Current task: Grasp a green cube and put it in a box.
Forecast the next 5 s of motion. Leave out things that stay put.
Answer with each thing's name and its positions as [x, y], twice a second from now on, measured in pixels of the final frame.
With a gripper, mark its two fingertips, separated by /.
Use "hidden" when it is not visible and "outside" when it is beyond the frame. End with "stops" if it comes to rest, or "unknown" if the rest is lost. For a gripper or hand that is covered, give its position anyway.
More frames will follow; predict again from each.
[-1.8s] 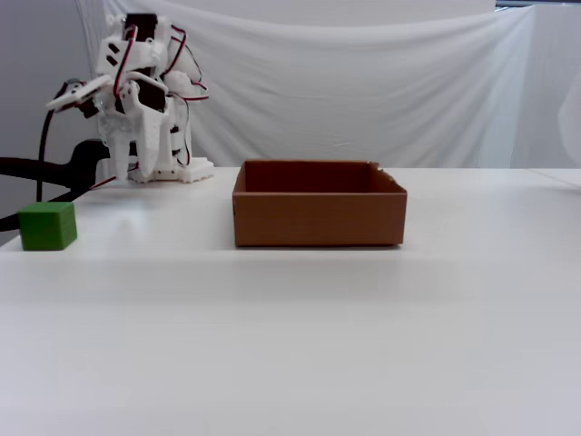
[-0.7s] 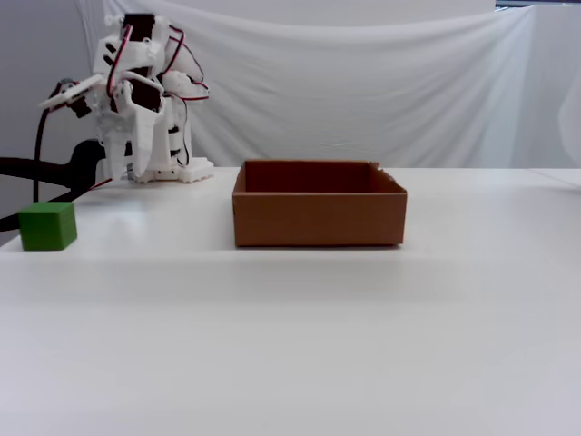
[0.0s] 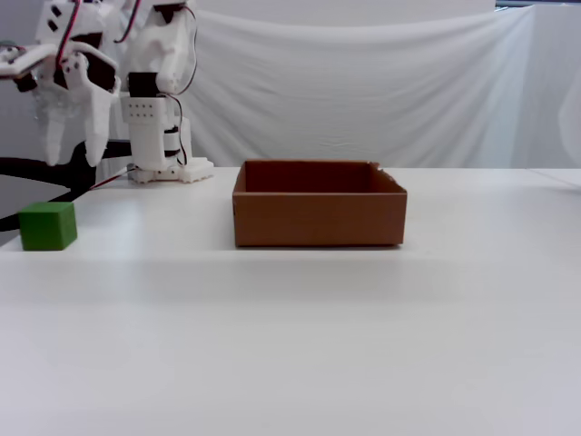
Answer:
green cube: [47, 225] [47, 225] [47, 225] [48, 225] [50, 226] [59, 219] [115, 179] [248, 141] [298, 169] [308, 196] [308, 201]
white robot gripper: [52, 163]/[93, 164] [33, 196]/[83, 199] [32, 209]/[91, 214] [32, 213]/[91, 220] [33, 220]/[82, 229] [42, 205]/[85, 216] [93, 167]/[140, 175] [228, 137]/[271, 134] [277, 167]/[318, 162] [286, 187]/[328, 185] [243, 171]/[283, 169]

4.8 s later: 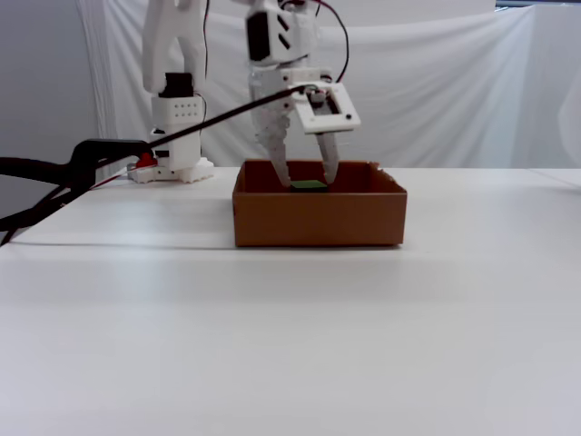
white robot gripper: [287, 185]/[330, 183] [177, 150]/[212, 149] [133, 163]/[159, 164] [124, 183]/[147, 179] [123, 179]/[144, 172] stops

